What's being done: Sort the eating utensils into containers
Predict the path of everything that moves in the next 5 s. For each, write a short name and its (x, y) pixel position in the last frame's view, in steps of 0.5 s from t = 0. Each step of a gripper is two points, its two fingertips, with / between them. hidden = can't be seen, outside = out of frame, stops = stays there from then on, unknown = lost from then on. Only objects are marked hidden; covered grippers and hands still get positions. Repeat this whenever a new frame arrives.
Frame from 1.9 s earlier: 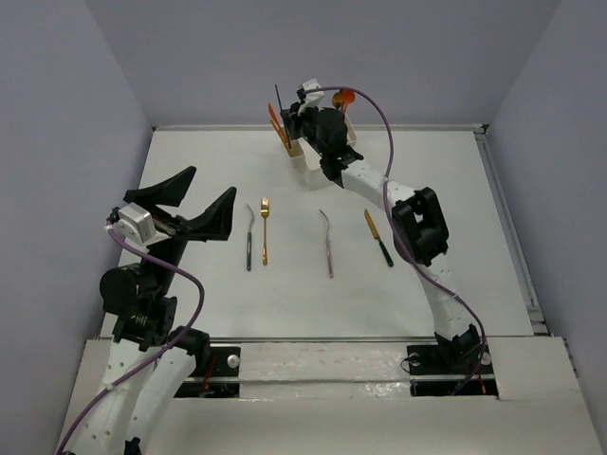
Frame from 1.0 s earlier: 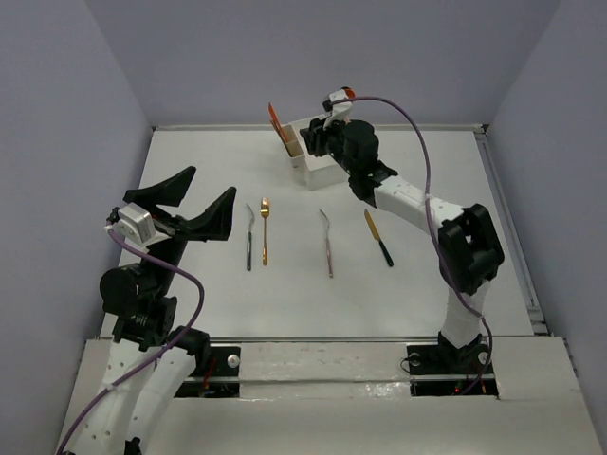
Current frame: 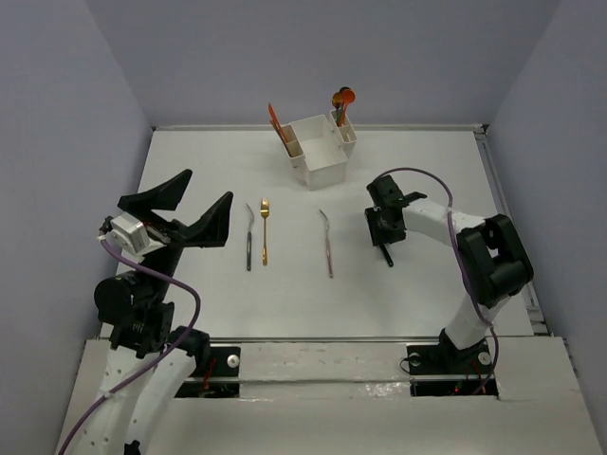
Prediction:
gold knife with dark handle: (378, 238) (377, 232) (359, 189) (306, 117) (289, 96) (284, 109) (286, 123) stops
right gripper: (374, 245)/(388, 241) (377, 235)/(381, 233) (358, 195)/(362, 192) (306, 129)/(307, 125) (289, 108)/(289, 104) (285, 121)/(286, 117) (291, 135)/(288, 125) (320, 152)/(313, 138) (329, 234)/(328, 222) (324, 246)/(333, 242) (332, 243)/(337, 241)

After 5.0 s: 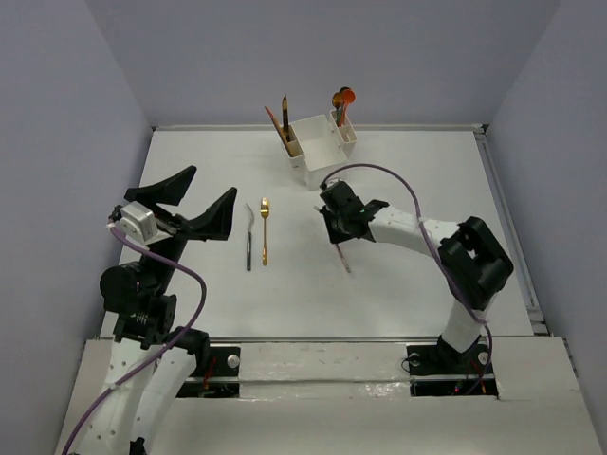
silver fork with pink handle: (334, 240) (355, 124) (354, 100) (357, 98) (347, 117) stops
gold fork: (265, 230) (265, 230) (265, 230) (265, 230) (265, 230) (265, 230) (265, 230) (265, 230) (266, 230) (279, 230) (297, 205)
right gripper: (333, 243)/(338, 241) (353, 131)/(352, 125) (352, 105)/(351, 100) (356, 103)/(356, 97) (348, 126)/(346, 114) (322, 162)/(317, 143) (288, 208)/(290, 196) (262, 238)/(273, 235) (264, 234)/(268, 233) (277, 237)/(282, 236) (297, 210)/(300, 207)

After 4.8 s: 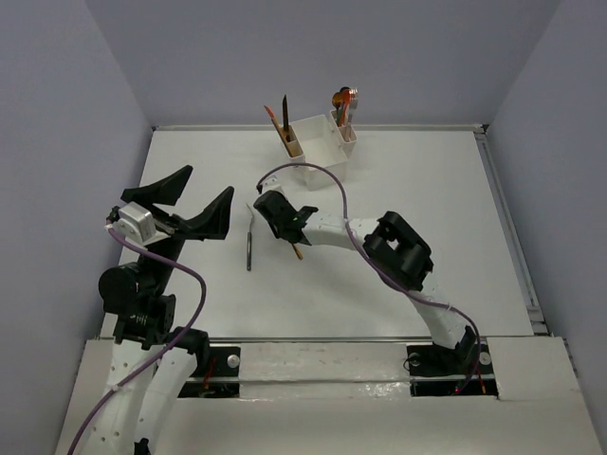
gold fork: (284, 230) (316, 167) (339, 123) (349, 101) (350, 101) (352, 114) (354, 118) stops
silver fork with dark handle: (249, 237) (249, 237) (249, 237) (249, 237) (249, 237) (249, 237) (249, 237) (249, 237) (251, 236) (266, 241) (293, 229)
right gripper: (284, 237)/(288, 235) (316, 169)/(317, 163) (339, 125)/(339, 119) (348, 103)/(350, 97) (349, 102)/(351, 95) (349, 115)/(350, 104) (319, 150)/(314, 129) (266, 215)/(258, 193) (250, 239)/(251, 230) (263, 245)/(269, 244) (292, 232)/(295, 229)

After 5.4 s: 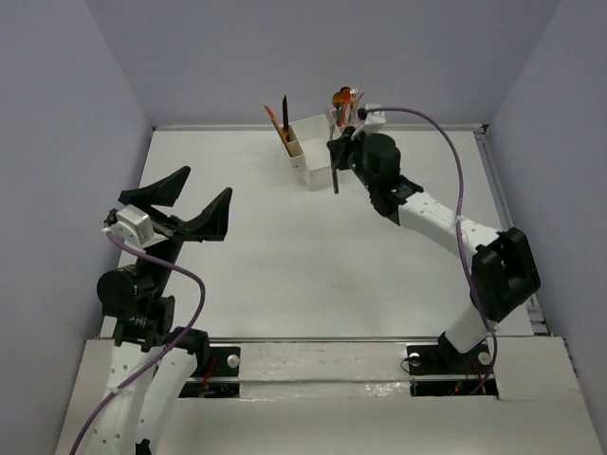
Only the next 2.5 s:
silver fork with dark handle: (333, 152) (353, 100) (350, 98) (349, 110) (350, 117) (350, 117)
right gripper: (332, 152)/(329, 143) (352, 100)/(352, 93) (347, 99)/(348, 92) (343, 114)/(343, 100) (352, 141)/(350, 115) (388, 198)/(380, 166)

